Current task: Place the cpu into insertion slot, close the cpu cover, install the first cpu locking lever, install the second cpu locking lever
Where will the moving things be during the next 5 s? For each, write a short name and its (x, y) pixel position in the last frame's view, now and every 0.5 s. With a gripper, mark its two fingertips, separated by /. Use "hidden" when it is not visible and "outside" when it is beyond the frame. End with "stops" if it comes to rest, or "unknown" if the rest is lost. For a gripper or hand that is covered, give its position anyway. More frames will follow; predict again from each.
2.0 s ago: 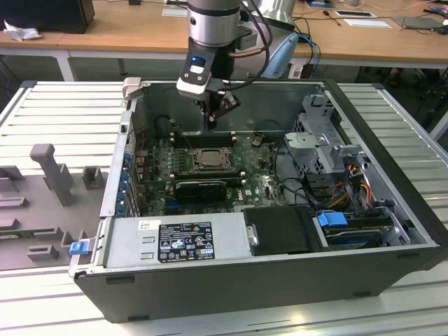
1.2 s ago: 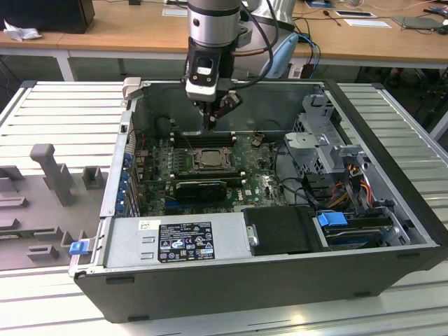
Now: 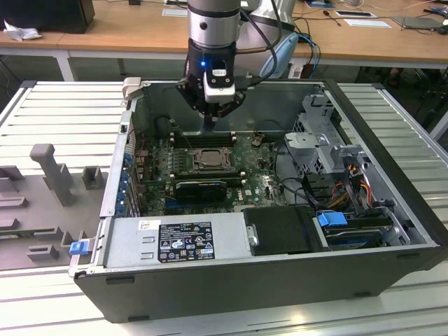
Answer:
gripper: (210, 130)/(209, 130) (209, 130)/(209, 130) (209, 131)/(209, 131) (209, 132)/(209, 132) (207, 132)/(207, 132) (201, 133)/(200, 133) (193, 134)/(193, 134) (186, 134)/(186, 134) (179, 135)/(178, 135) (174, 135)/(174, 135) (174, 137)/(174, 137)

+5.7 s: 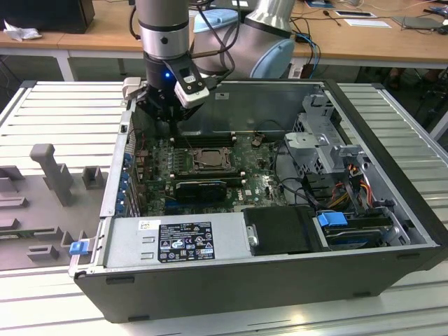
metal CPU locking lever: (186, 138) (186, 138) (187, 137) (187, 137) (189, 137) (194, 136) (199, 137) (208, 142) stops
gripper: (174, 135)/(174, 135) (174, 134)/(174, 134) (175, 133)/(175, 133) (178, 133)/(178, 133) (182, 133)/(182, 133) (187, 133)/(187, 133) (195, 133)/(194, 133) (200, 133)/(200, 133) (202, 130)/(202, 130) (203, 134)/(203, 134) (204, 137)/(203, 137)

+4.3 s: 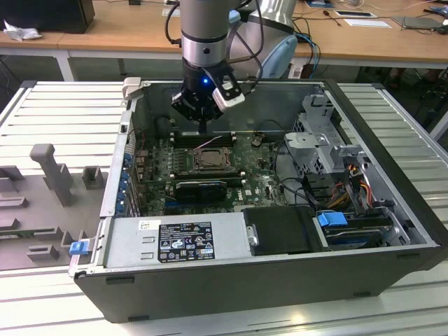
gripper: (203, 132)/(202, 132) (203, 136)/(203, 136) (204, 137)/(203, 137) (206, 140)/(206, 140) (210, 140)/(210, 140) (215, 141)/(214, 141) (216, 142)/(216, 142) (216, 143)/(216, 143) stops

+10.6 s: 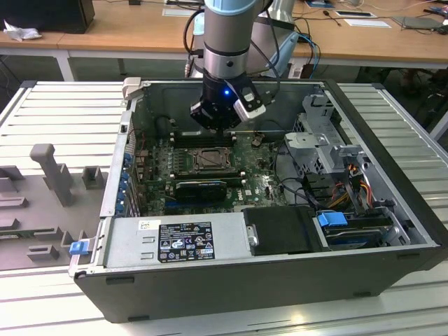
gripper: (219, 141)/(218, 141) (219, 139)/(219, 139) (219, 140)/(219, 140) (219, 142)/(219, 142) (220, 146)/(220, 146) (220, 149)/(220, 149) (221, 153)/(221, 153) (221, 160)/(221, 160) (212, 162)/(211, 162) (204, 164)/(204, 164) (204, 167)/(204, 167)

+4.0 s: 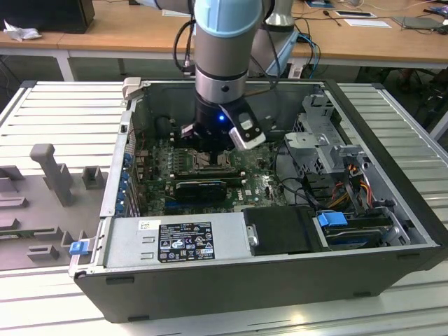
metal CPU locking lever: (212, 162) (212, 164) (211, 166) (211, 167) stops
gripper: (212, 162)/(211, 162) (204, 164)/(204, 164) (204, 167)/(204, 167) (204, 168)/(204, 168) (204, 168)/(203, 168) (203, 169)/(202, 169) (200, 170)/(199, 170) (199, 172)/(198, 172) (195, 172)/(194, 172) stops

